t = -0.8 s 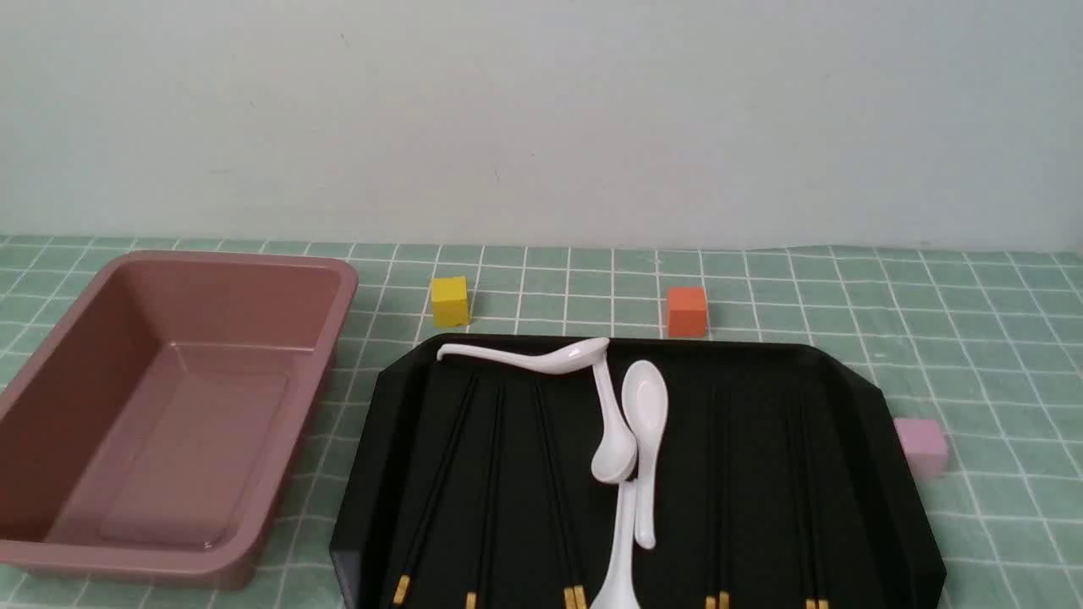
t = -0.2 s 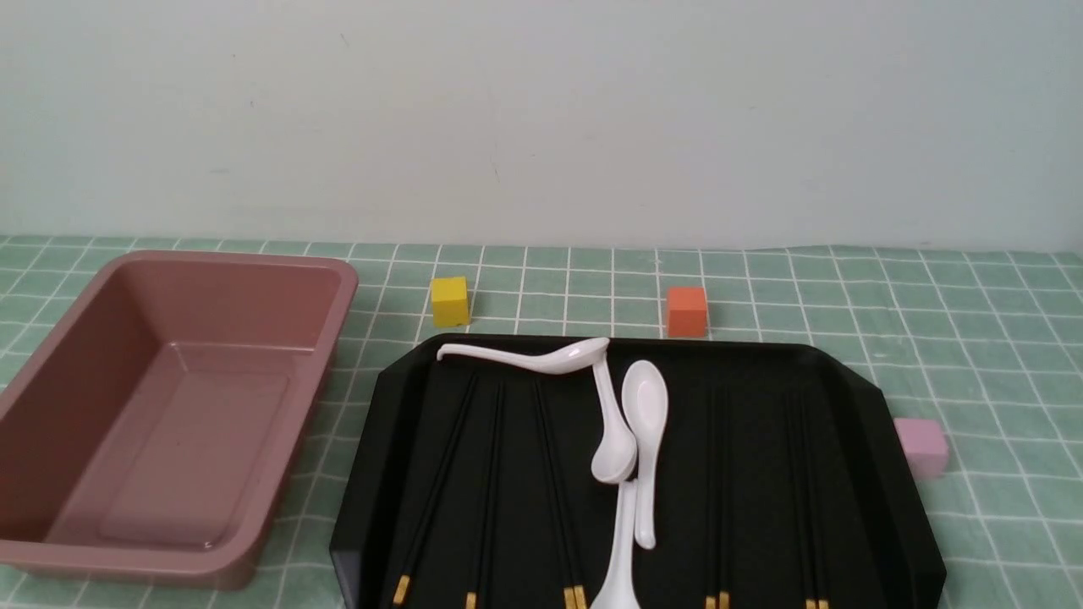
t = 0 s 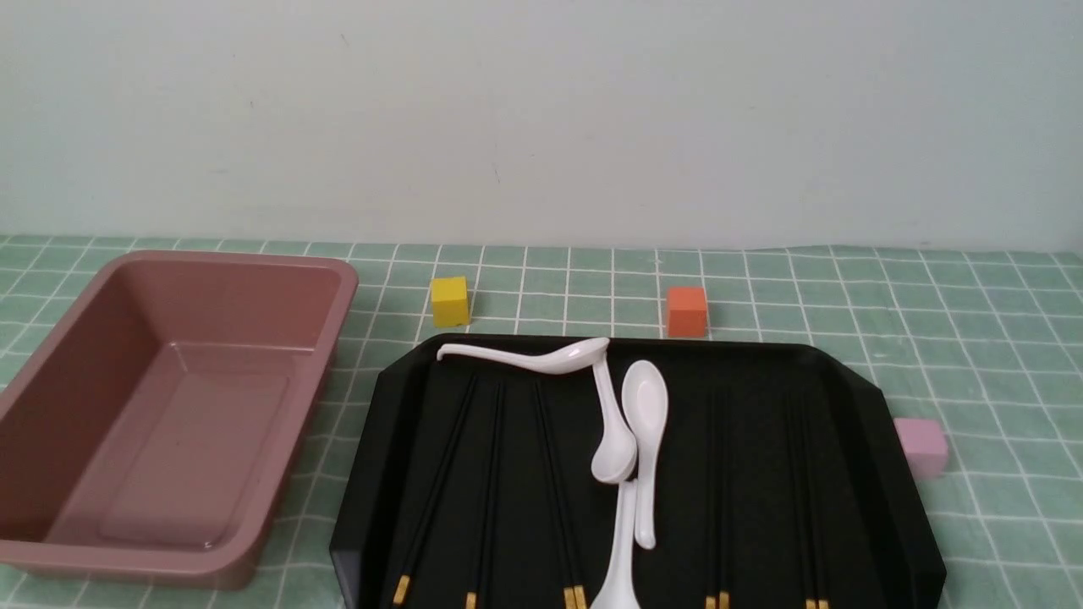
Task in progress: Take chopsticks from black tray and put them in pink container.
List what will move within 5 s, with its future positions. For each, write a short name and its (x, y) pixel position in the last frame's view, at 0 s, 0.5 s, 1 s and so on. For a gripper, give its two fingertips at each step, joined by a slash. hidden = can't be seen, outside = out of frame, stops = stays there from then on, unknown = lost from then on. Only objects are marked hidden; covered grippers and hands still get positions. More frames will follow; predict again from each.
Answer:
black chopstick pair with gold ends: (437, 485) (437, 485) (437, 485) (437, 485) (437, 485) (437, 485) (437, 485) (437, 485) (437, 485) (440, 487) (416, 456)
robot's left gripper: outside outside outside outside outside (28, 573)/(20, 549) (184, 604)/(184, 604) (371, 568)/(391, 568) (406, 501)/(448, 509) (410, 522)/(449, 531) (415, 522)/(429, 524)

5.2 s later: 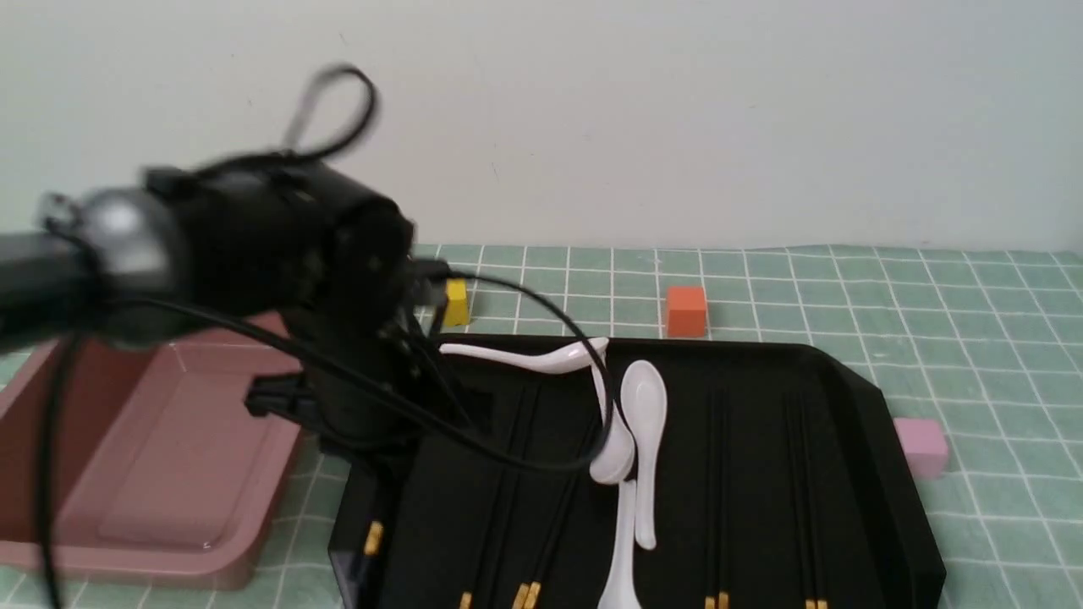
black chopstick pair with gold ends: (399, 435) (308, 439) (217, 444) (162, 447) stops
robot's left gripper: (390, 463)/(405, 464) (75, 370)/(94, 366) (121, 421)/(144, 418) (106, 403)/(129, 398) (66, 399)/(66, 399) (12, 499)/(12, 499) (13, 550)/(13, 550) outside outside stops

